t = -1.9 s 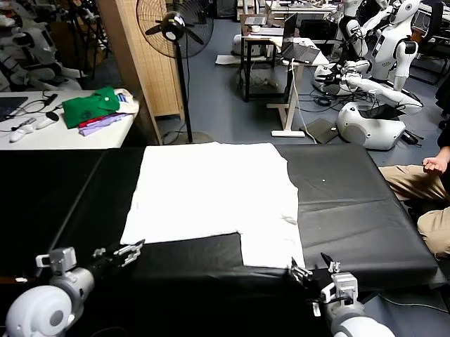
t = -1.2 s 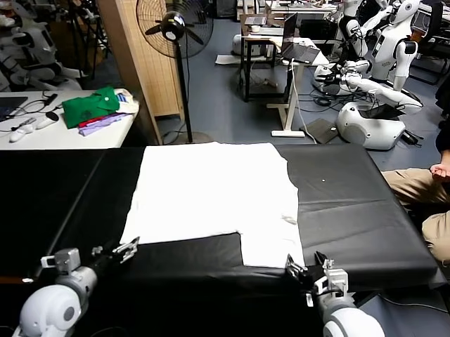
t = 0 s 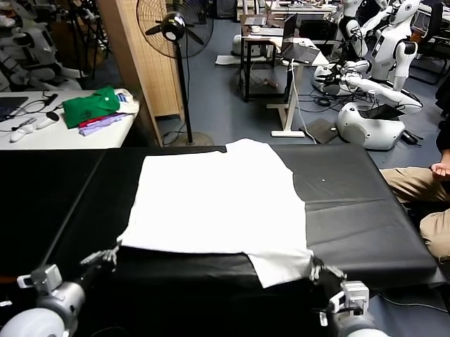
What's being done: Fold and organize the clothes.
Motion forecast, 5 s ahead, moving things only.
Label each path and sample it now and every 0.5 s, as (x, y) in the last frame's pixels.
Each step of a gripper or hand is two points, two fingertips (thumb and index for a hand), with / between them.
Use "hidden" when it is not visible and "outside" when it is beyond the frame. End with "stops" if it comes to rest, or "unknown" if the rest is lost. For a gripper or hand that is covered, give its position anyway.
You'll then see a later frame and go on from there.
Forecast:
white T-shirt with logo: (221, 204) (218, 190) (217, 187) (217, 187) (217, 188) (218, 188) (223, 206) (221, 216) stops
human hand: (432, 167)/(435, 172) (432, 166)/(436, 171) (432, 165)/(436, 170) (433, 164)/(437, 169) (436, 160)/(439, 166) (439, 157)/(441, 164) (438, 163)/(441, 169) (438, 164)/(441, 171) (439, 162)/(442, 169) (432, 171)/(437, 178) (430, 170)/(436, 176)
robot's left gripper: (121, 238)/(124, 237) (122, 211)/(124, 211) (127, 199)/(129, 199) (122, 199)/(143, 198) (123, 216)/(145, 212) (125, 221)/(127, 221) (121, 240)/(123, 240) (113, 263)/(120, 264) (91, 241)/(122, 242) (98, 202)/(127, 204) (129, 180)/(152, 179)
robot's right gripper: (310, 228)/(307, 228) (303, 195)/(301, 195) (289, 181)/(287, 182) (305, 199)/(282, 206) (296, 212)/(284, 215) (299, 222)/(297, 223) (307, 252)/(304, 252) (309, 253)/(298, 255) (318, 220)/(290, 227) (300, 177)/(276, 181) (288, 160)/(267, 163)

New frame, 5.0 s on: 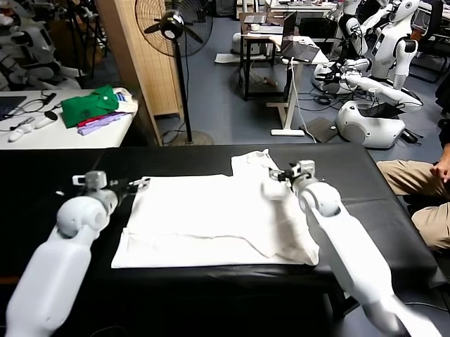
white T-shirt with logo: (221, 218) (221, 218) (221, 217) (221, 217) (221, 216) (217, 227) (217, 235) (217, 235) (217, 235) (217, 235) (215, 231)
human hand: (430, 170)/(436, 176) (446, 179)/(449, 182) outside outside (443, 176)/(446, 180) (440, 176)/(444, 180) (440, 176)/(444, 180) (443, 176)/(446, 181) (439, 172)/(443, 178) stops
robot's left gripper: (129, 180)/(152, 179) (136, 178)/(157, 177) (149, 181)/(156, 181) (150, 182)/(152, 182) (144, 177)/(146, 177) (130, 198)/(132, 198) (123, 220)/(125, 220) (120, 232)/(133, 234) (109, 223)/(137, 224) (119, 213)/(144, 209) (133, 218)/(137, 218)
robot's right gripper: (288, 160)/(267, 163) (286, 165)/(265, 167) (281, 165)/(266, 166) (273, 161)/(272, 161) (278, 160)/(276, 160) (292, 190)/(290, 191) (295, 213)/(293, 214) (304, 215)/(292, 218) (321, 198)/(296, 200) (308, 198)/(285, 198) (297, 201)/(290, 201)

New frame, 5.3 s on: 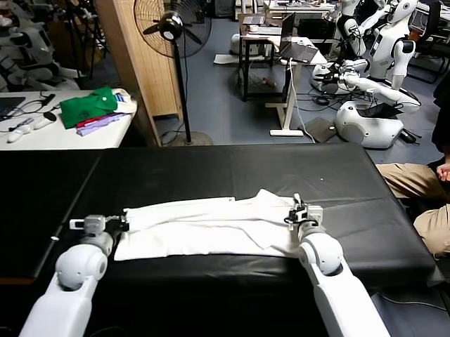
white T-shirt with logo: (213, 227) (213, 227) (213, 227) (206, 226) (195, 225) (184, 224) (190, 224) (199, 224) stops
robot's left gripper: (128, 214)/(130, 214) (115, 204)/(135, 205) (115, 215)/(139, 212) (124, 223)/(140, 222) (111, 217)/(114, 217) (109, 211)/(112, 211) (207, 205)/(210, 206) (226, 202)/(229, 202) (225, 194)/(249, 196) (167, 195)/(193, 197) (148, 205)/(171, 203)
robot's right gripper: (296, 198)/(294, 198) (313, 197)/(291, 197) (314, 194)/(288, 194) (314, 194)/(288, 195) (316, 192)/(290, 193) (317, 197)/(291, 197) (325, 202)/(298, 202) (320, 203)/(294, 202) (294, 198)/(269, 201) (259, 194)/(236, 204) (259, 185)/(234, 192)

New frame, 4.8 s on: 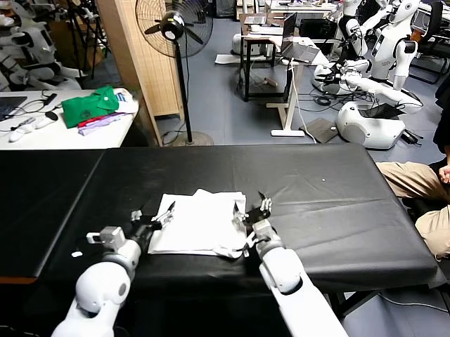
white T-shirt with logo: (199, 224) (199, 224) (198, 224) (178, 220) (126, 213) (146, 217) (166, 220) (182, 220) (194, 216) (200, 213) (200, 213)
human hand: (439, 172)/(443, 178) (439, 168)/(442, 175) (438, 165)/(442, 171) (440, 168)/(443, 175) (441, 171)/(444, 177) (441, 171)/(444, 177) (441, 171)/(444, 177) (441, 171)/(444, 177) (441, 171)/(444, 177) (441, 166)/(442, 170) (441, 154)/(438, 151)
robot's left gripper: (154, 202)/(180, 202) (149, 215)/(167, 206) (159, 223)/(169, 214) (152, 214)/(154, 213) (81, 196)/(84, 197) (125, 196)/(128, 196) (205, 200)/(226, 206) (192, 193)/(220, 203) (172, 196)/(200, 204) (154, 200)/(182, 205) (137, 208)/(167, 213)
robot's right gripper: (258, 191)/(235, 201) (269, 181)/(243, 185) (272, 179)/(245, 184) (285, 191)/(258, 195) (293, 196)/(266, 199) (296, 200)/(269, 204) (275, 208)/(249, 213) (244, 213)/(221, 215) (222, 208)/(216, 209) (238, 190)/(232, 195) (281, 203)/(254, 214)

